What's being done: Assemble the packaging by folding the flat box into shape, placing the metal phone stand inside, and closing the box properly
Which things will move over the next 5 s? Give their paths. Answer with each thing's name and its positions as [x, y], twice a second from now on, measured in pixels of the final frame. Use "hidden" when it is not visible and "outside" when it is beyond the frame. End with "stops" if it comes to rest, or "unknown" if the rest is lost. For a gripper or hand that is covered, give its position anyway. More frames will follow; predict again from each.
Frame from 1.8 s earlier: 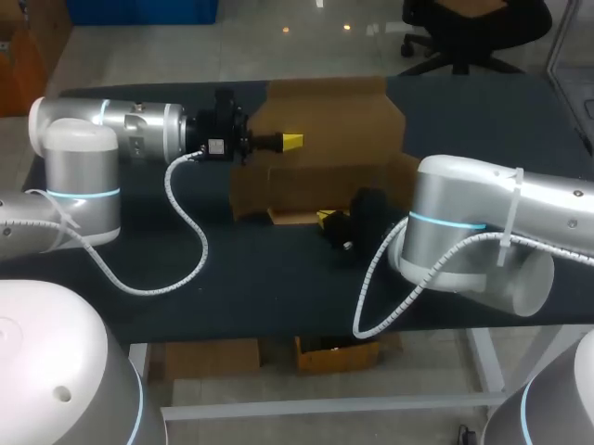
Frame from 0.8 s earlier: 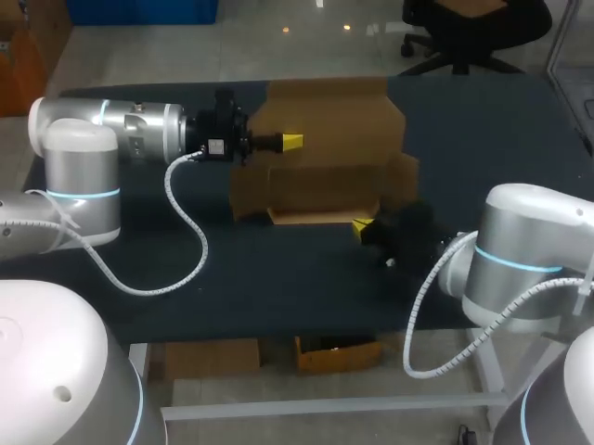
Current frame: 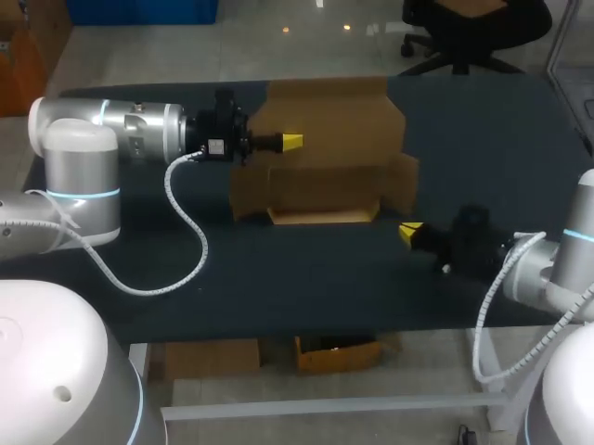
robot's right gripper: [410, 229] [432, 223] [438, 210] [430, 200] [422, 196] [416, 195] [414, 194] [412, 196] [409, 201] [404, 202] [395, 204]

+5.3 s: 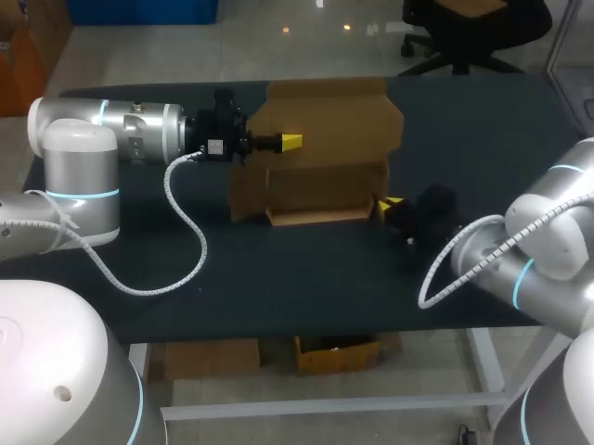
robot's right gripper: [390, 205] [381, 206] [372, 209] [384, 220] [395, 224] [404, 225] [416, 224] [429, 223] stops

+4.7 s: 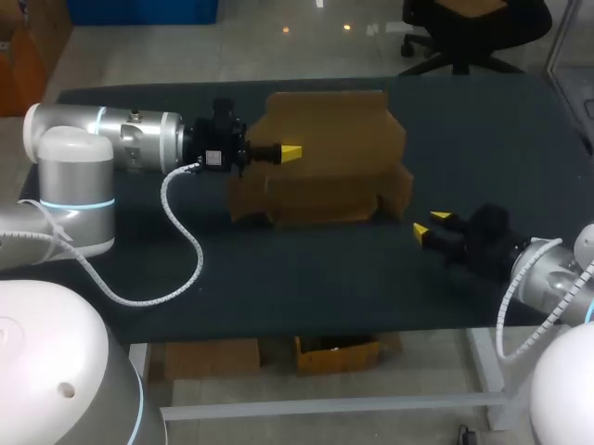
robot's right gripper: [430, 223] [430, 222] [430, 223] [431, 221] [432, 210] [431, 210] [431, 211] [429, 211] [424, 205] [412, 194] [407, 190]

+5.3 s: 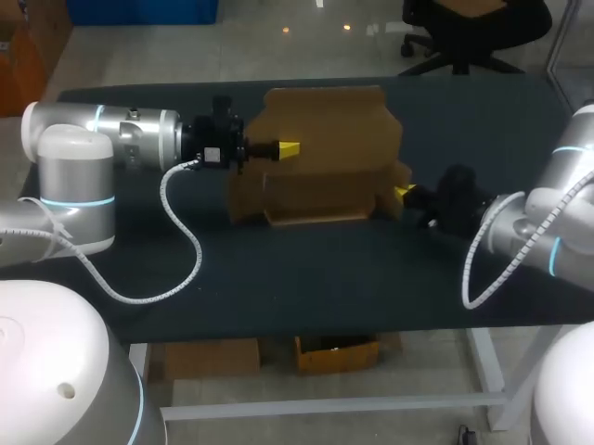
robot's right gripper: [403, 191] [401, 193] [398, 195] [392, 195] [385, 200] [377, 202] [373, 204] [373, 209] [369, 214] [371, 218] [381, 227]

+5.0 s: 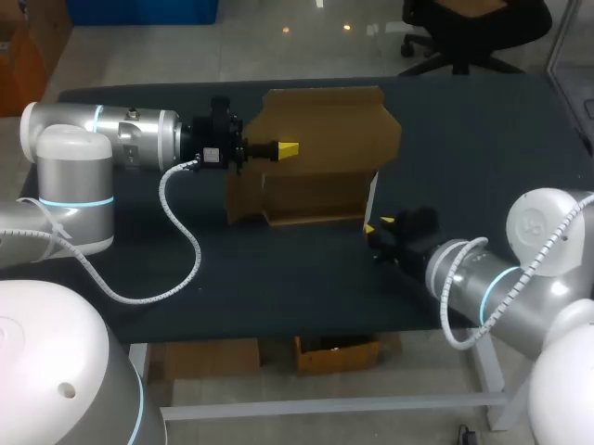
robot's right gripper: [381, 227] [390, 225] [402, 222] [417, 220] [412, 212] [407, 210] [398, 204] [391, 197] [384, 195] [383, 193] [376, 192]

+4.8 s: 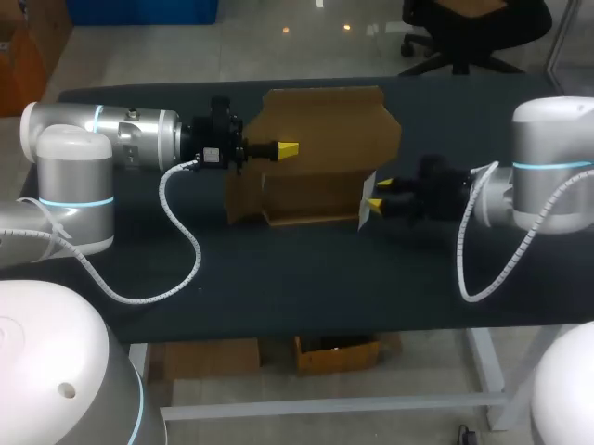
robot's right gripper: [379, 194] [375, 191] [373, 191] [371, 191] [370, 190] stops

